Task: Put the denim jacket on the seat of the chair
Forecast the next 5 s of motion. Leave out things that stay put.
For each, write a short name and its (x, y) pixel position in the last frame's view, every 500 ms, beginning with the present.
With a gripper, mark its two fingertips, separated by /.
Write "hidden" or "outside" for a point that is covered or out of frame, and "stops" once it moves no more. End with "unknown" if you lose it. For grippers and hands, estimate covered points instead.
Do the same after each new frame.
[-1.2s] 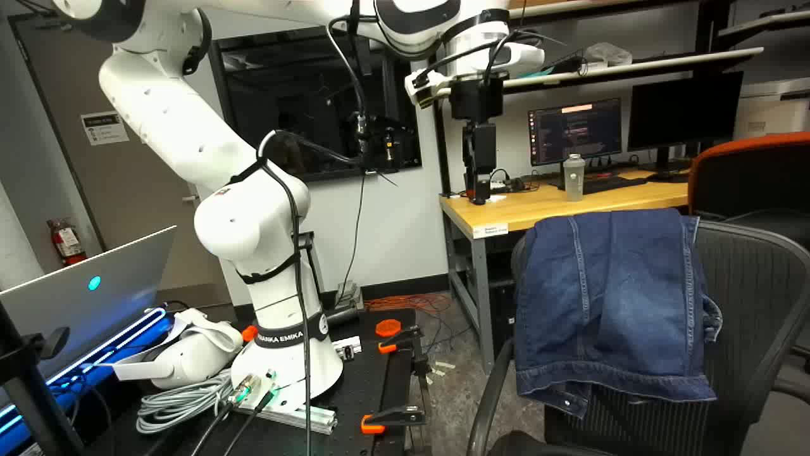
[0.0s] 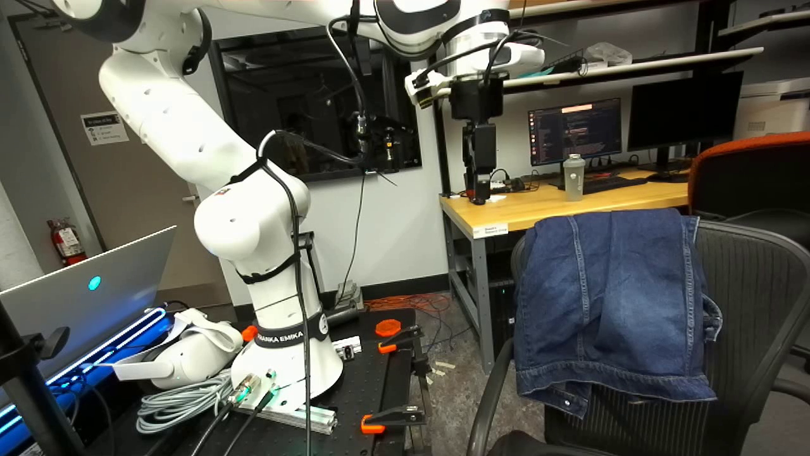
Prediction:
gripper: (483, 198)/(475, 190) (483, 198)/(475, 190) (489, 196)/(478, 188) (507, 203)/(479, 196) (522, 202)/(487, 200) (522, 201)/(488, 199) (532, 221)/(497, 218) (544, 237)/(508, 234) (557, 236)/(520, 234) (564, 241)/(530, 239) (562, 245)/(545, 244)

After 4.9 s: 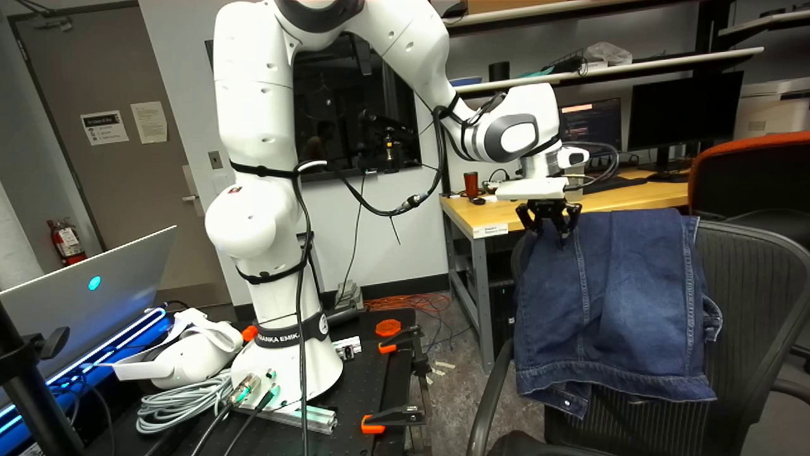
blue denim jacket: (613, 307) (613, 305) (611, 293) (610, 259) (620, 231) (646, 203) (696, 190) (706, 215) (667, 255) (643, 304) (617, 391)
gripper: (563, 245)/(543, 244) (557, 244)/(555, 243) (560, 213)/(558, 213) (573, 135)/(571, 135) (633, 60)/(629, 61) outside outside outside (680, 32)/(675, 33) (648, 81)/(644, 81) (647, 71)/(607, 80)

